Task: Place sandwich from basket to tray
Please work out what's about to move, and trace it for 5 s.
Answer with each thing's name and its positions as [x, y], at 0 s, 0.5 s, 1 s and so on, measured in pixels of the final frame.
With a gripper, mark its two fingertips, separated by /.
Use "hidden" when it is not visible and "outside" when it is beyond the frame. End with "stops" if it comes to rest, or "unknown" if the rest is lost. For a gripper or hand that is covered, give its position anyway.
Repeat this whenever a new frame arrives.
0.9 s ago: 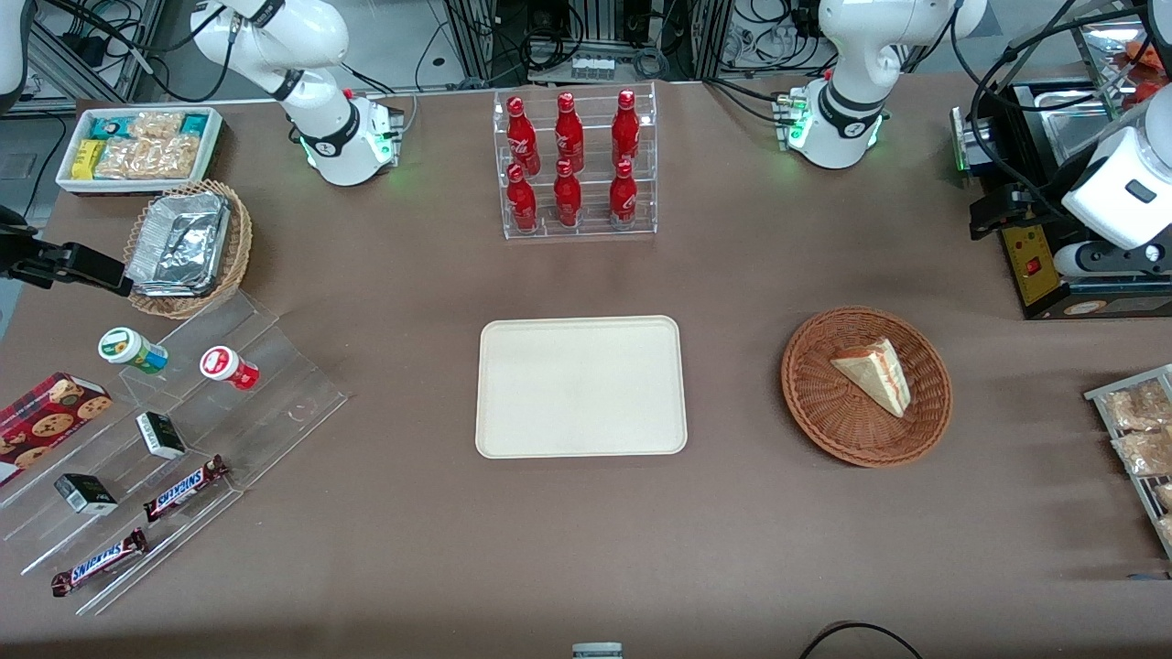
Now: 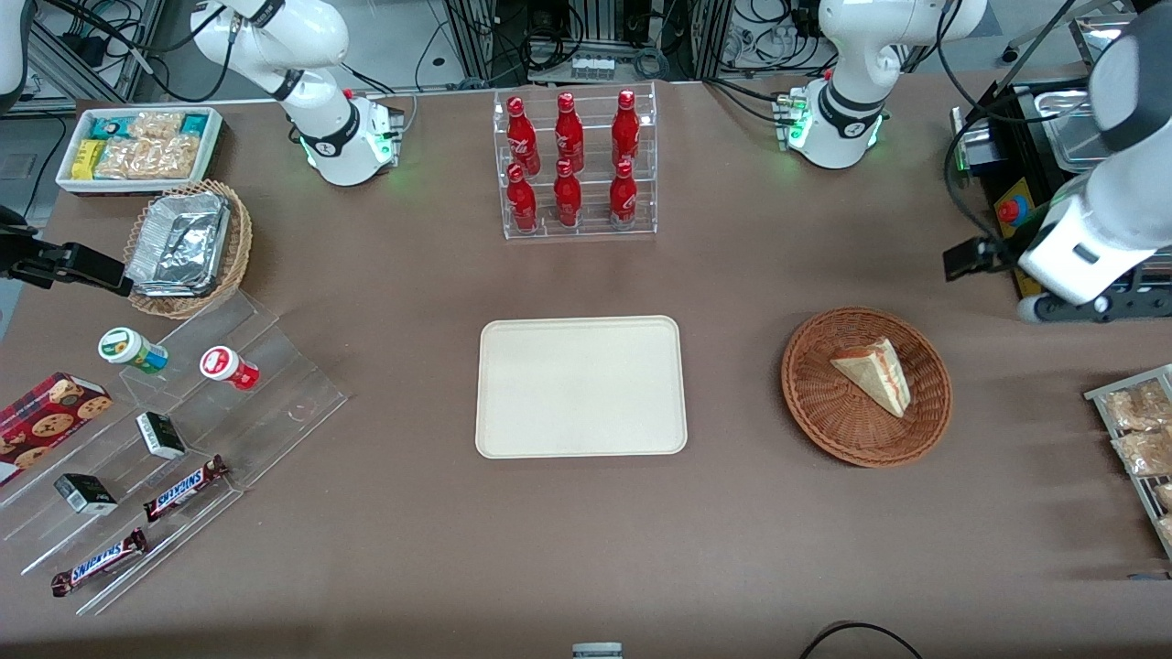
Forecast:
triangular sandwich: [873, 373] [873, 373] [873, 373] [873, 373] [873, 373] [873, 372] [878, 367] [836, 363] [736, 365] [624, 373] [592, 382]
gripper: [950, 275]/[1020, 270] [916, 334]/[971, 312] [890, 357]/[930, 326] [878, 370]/[912, 336] [864, 379]/[894, 347] [865, 367]/[877, 352] [875, 355]/[882, 348] [835, 339]/[844, 335] [731, 331]/[741, 329] [624, 344]/[634, 344] [593, 356]/[603, 356]

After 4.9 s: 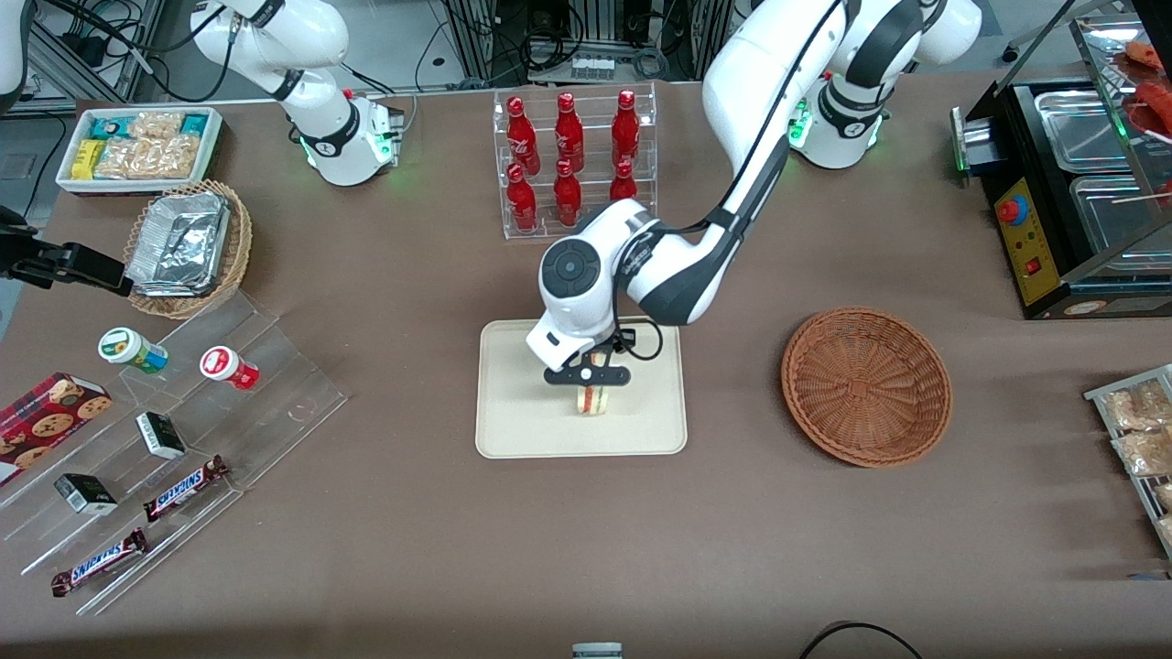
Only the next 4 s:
gripper: [594, 354]/[604, 354] [594, 367]/[603, 367] [594, 374]/[604, 374] [583, 377]/[611, 376] [564, 379]/[614, 377] [594, 382]/[650, 375] [698, 409]/[759, 398] [829, 382]/[897, 375] [936, 290]/[1012, 284]

